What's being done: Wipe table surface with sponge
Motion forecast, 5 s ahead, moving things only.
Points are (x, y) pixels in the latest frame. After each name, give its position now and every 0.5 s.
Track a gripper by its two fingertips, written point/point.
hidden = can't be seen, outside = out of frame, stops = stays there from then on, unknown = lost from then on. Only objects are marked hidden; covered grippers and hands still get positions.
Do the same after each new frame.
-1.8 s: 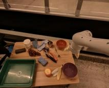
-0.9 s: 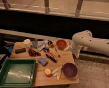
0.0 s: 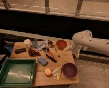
robot's right gripper: (66, 51)/(78, 57) (66, 51)/(78, 57) (63, 51)/(75, 56) (51, 51)/(63, 53) (46, 52)/(58, 54) (43, 54)/(55, 55) (39, 58)/(51, 59) (39, 59)/(50, 59) (38, 60)/(49, 60) (40, 60)/(51, 60) (40, 61)/(51, 62)

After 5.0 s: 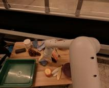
blue sponge: (43, 61) (42, 62) (42, 62) (46, 62) (46, 60) (44, 60) (45, 61) (48, 60) (44, 58) (41, 60) (45, 61)
robot's right gripper: (40, 61)/(51, 62) (42, 61)/(48, 61) (46, 62)/(47, 62) (51, 64)/(51, 64) (50, 60)/(51, 61) (45, 60)/(46, 60) (49, 63)/(50, 63) (54, 63)/(54, 63) (47, 59)/(48, 59) (44, 61)/(44, 61) (49, 64)/(49, 64)

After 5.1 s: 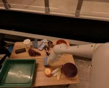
blue sponge: (46, 61) (43, 58) (43, 60) (48, 62) (46, 58) (46, 59) (47, 60) (45, 59) (42, 60) (45, 63) (48, 62)
robot's right gripper: (49, 63)/(50, 63) (46, 59)/(47, 59) (46, 62)/(46, 62) (51, 63)/(52, 63) (48, 59)/(49, 59) (44, 60)/(45, 60) (49, 64)/(50, 64) (49, 60)/(50, 60) (45, 61)/(45, 61) (50, 65)/(50, 65) (50, 62)/(51, 62)

